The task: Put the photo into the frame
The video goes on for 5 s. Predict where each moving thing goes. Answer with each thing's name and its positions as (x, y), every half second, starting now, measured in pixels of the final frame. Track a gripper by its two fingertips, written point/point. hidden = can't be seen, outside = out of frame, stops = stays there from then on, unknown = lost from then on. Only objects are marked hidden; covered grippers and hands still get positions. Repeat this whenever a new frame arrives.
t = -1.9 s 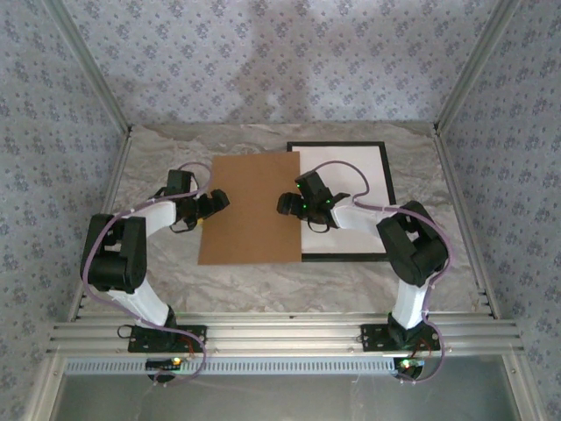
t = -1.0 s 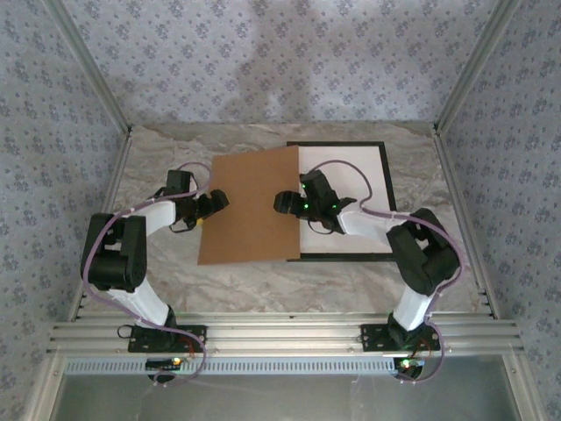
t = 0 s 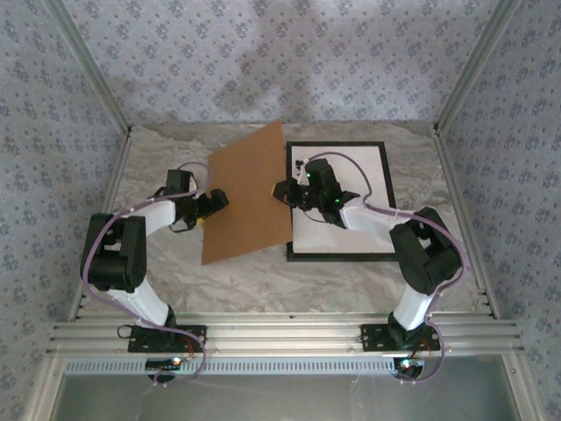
brown backing board: (247, 194) (312, 153) (404, 111) (404, 125) (401, 126) (388, 130) (343, 146) (301, 168) (288, 182) stops
black picture frame: (341, 201) (341, 201) (341, 201) (341, 201) (341, 201) (315, 203) (289, 205) stops
robot's left gripper: (205, 218)/(226, 204) (223, 208)/(247, 199) (270, 197)/(292, 198) (280, 203)/(293, 203) (281, 205)/(293, 205) (255, 206)/(262, 204) (227, 211)/(242, 208) (197, 214)/(214, 200) (206, 216)/(223, 199) (211, 217)/(228, 200) (215, 217)/(233, 201)
robot's right gripper: (273, 192)/(273, 192) (337, 157)/(337, 158) (412, 134)/(413, 134) (415, 144)/(415, 144) (412, 143)/(413, 144) (409, 144)/(409, 144) (364, 153)/(365, 154) (320, 176)/(320, 176) (314, 184)/(315, 184) (317, 186)/(317, 186) (318, 187)/(319, 187)

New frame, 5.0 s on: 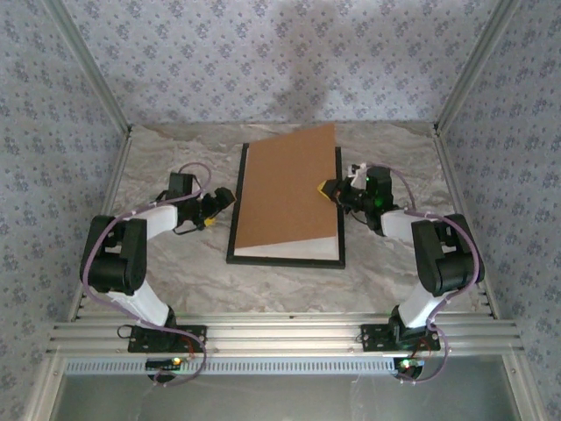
brown backing board: (288, 187) (288, 190) (290, 195) (287, 195) (286, 197) (286, 199) (287, 202) stops
robot's left gripper: (216, 217)/(233, 201) (222, 219)/(240, 202) (225, 218)/(242, 202) (232, 219)/(250, 203) stops
robot's right gripper: (318, 187)/(319, 187) (319, 190)/(319, 191) (321, 196)/(322, 197) (317, 197)/(318, 197) (317, 200)/(317, 200) (318, 203)/(320, 205) (316, 210)/(327, 218) (319, 211)/(335, 219) (328, 207)/(349, 212) (330, 217)/(351, 221) (319, 219)/(342, 218)

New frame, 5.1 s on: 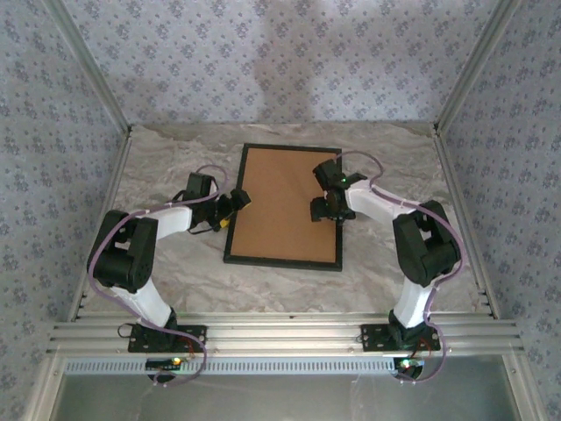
brown backing board: (286, 204) (283, 208) (281, 211) (278, 215) (274, 218) (274, 218) (277, 217) stops
black picture frame: (286, 206) (284, 209) (282, 212) (278, 216) (274, 220) (274, 220) (277, 219) stops
robot's left gripper: (232, 219)/(249, 203) (232, 219)/(249, 203) (232, 222)/(249, 206) (211, 233)/(234, 219) (195, 199)/(218, 189) (213, 204)/(228, 200) (222, 198)/(230, 196) stops
robot's right gripper: (319, 216)/(341, 214) (328, 179)/(350, 183) (323, 188)/(341, 192) (308, 196)/(326, 197) (324, 170)/(343, 174) (330, 165)/(346, 170) (318, 172)/(331, 174) (324, 173)/(337, 174) stops

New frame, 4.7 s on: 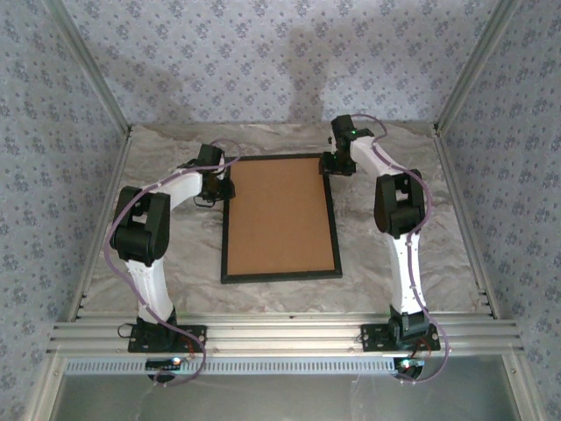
robot's right gripper: (324, 173)/(337, 174) (322, 174)/(335, 175) (321, 175)/(335, 175) (318, 176)/(332, 176) (320, 178)/(335, 178) (335, 175)/(351, 177) (331, 176)/(346, 178) (330, 178)/(345, 180) (329, 178)/(344, 180) (338, 178)/(354, 180) (338, 205)/(355, 206)

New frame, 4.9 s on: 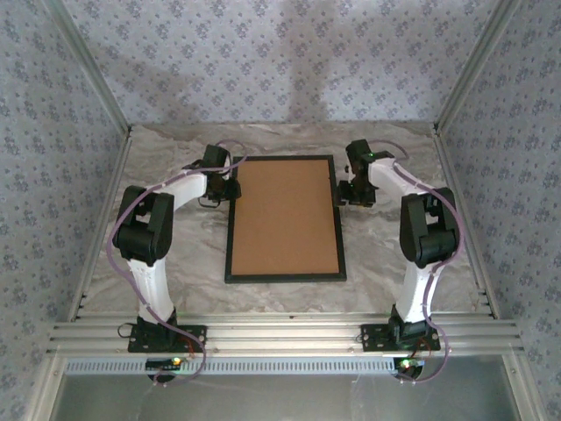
robot's right gripper: (340, 204)/(357, 205) (335, 203)/(352, 203) (335, 206)/(351, 207) (331, 207)/(347, 208) (328, 208)/(344, 209) (330, 207)/(346, 209) (344, 204)/(362, 205) (340, 232)/(358, 232) (338, 239)/(356, 238) (336, 241)/(354, 240) (340, 236)/(358, 236)

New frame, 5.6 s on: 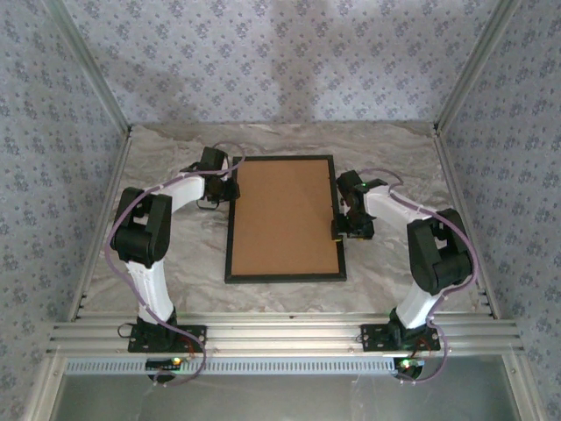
robot's left gripper: (231, 196)/(237, 195) (231, 196)/(237, 195) (231, 196)/(237, 195) (230, 196)/(236, 195) (230, 197)/(236, 196) (222, 203)/(234, 200) (199, 183)/(217, 177) (202, 179)/(219, 175) (213, 183)/(230, 181) stops
robot's right gripper: (339, 238)/(357, 239) (335, 239)/(353, 239) (334, 241)/(352, 241) (330, 242)/(348, 242) (338, 232)/(356, 233) (342, 190)/(358, 195) (329, 179)/(343, 183) (329, 185)/(332, 186) stops

